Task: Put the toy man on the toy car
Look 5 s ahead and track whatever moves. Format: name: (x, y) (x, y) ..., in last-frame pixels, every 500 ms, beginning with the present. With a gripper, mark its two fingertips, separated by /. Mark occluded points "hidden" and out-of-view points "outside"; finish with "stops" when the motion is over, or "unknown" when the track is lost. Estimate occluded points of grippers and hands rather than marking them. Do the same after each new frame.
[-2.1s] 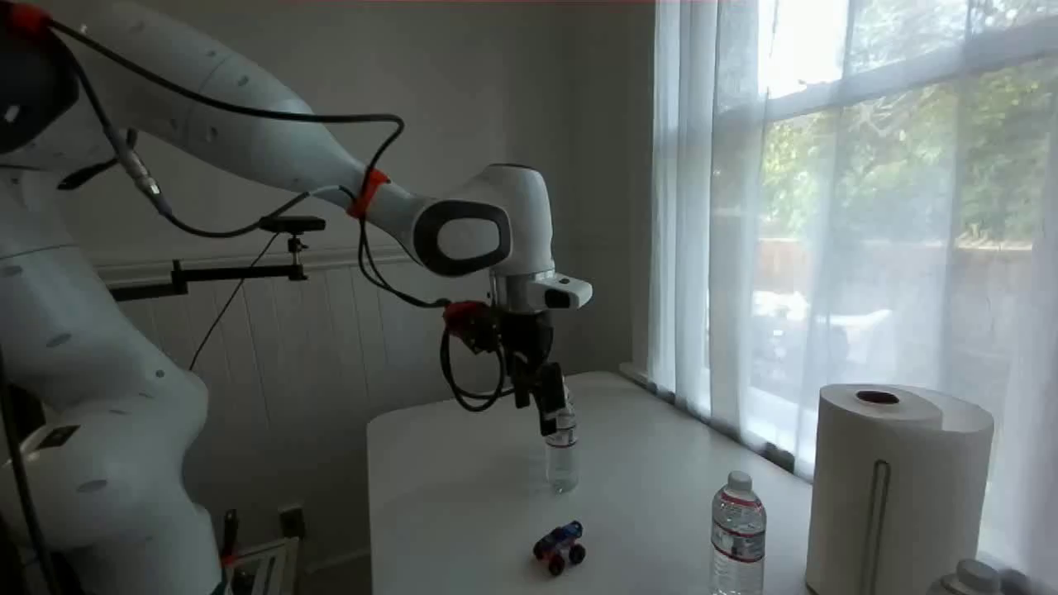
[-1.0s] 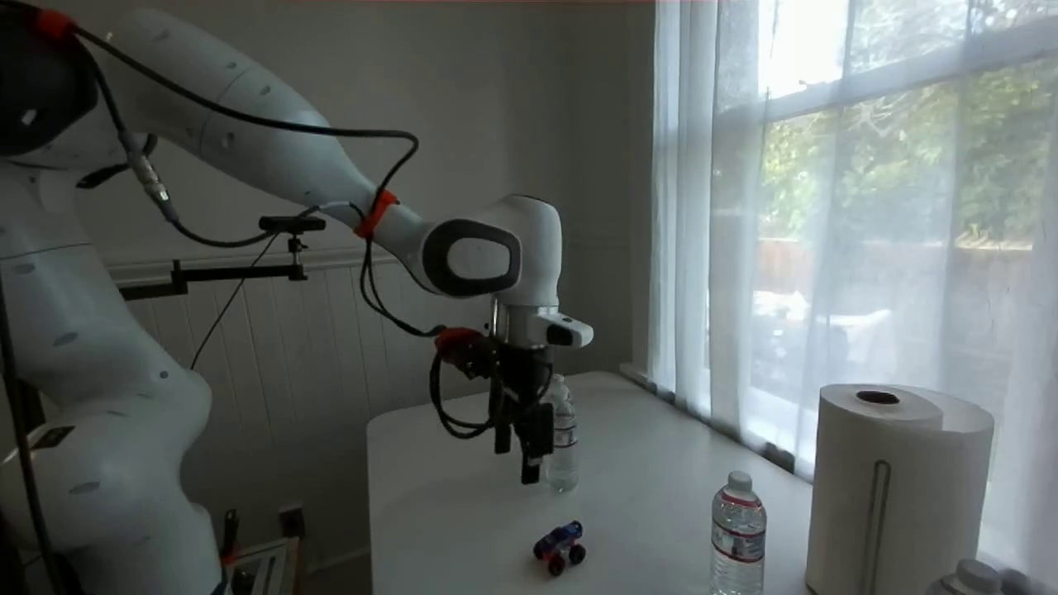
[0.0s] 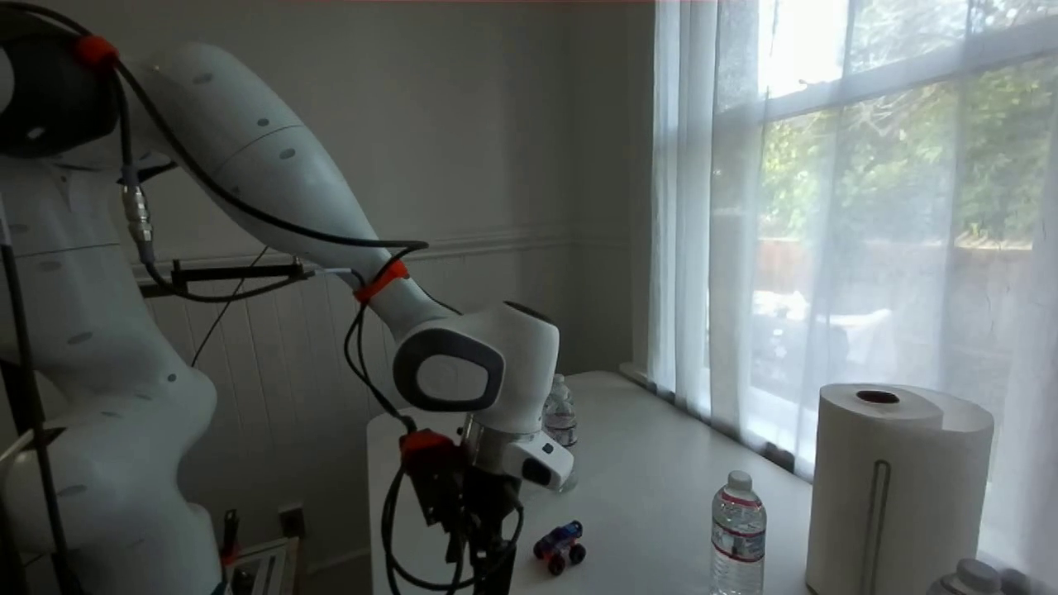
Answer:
gripper: outside/(455, 564) outside/(461, 589) outside outside outside outside outside outside outside/(509, 593) (537, 540)/(532, 535) (537, 530)/(531, 526)

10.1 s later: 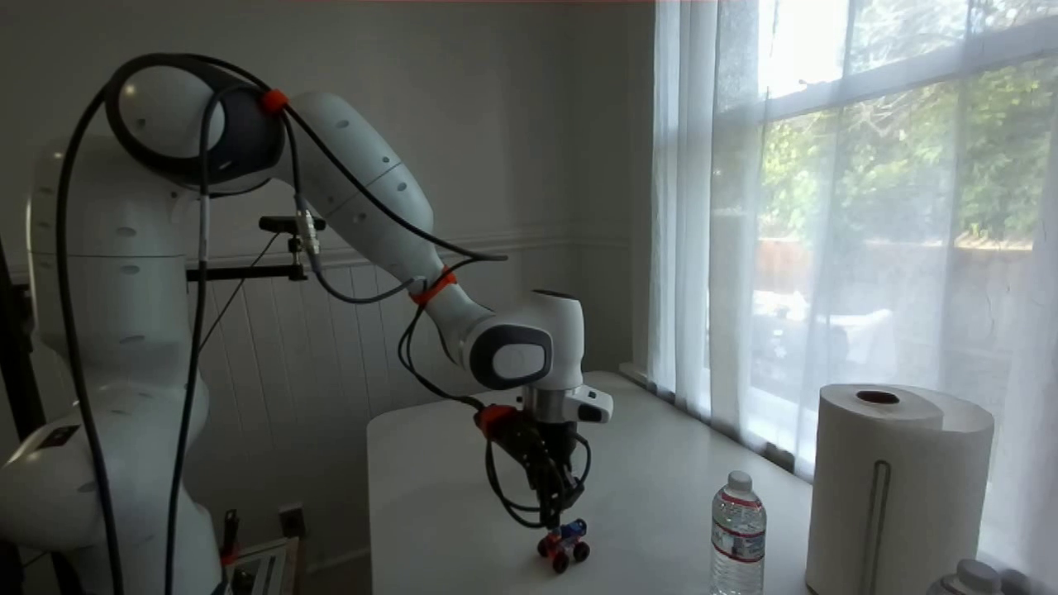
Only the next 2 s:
gripper: (552, 526)/(547, 522) (558, 532)/(542, 517) (569, 530)/(538, 500) (578, 487)/(546, 462) (570, 440)/(538, 420)

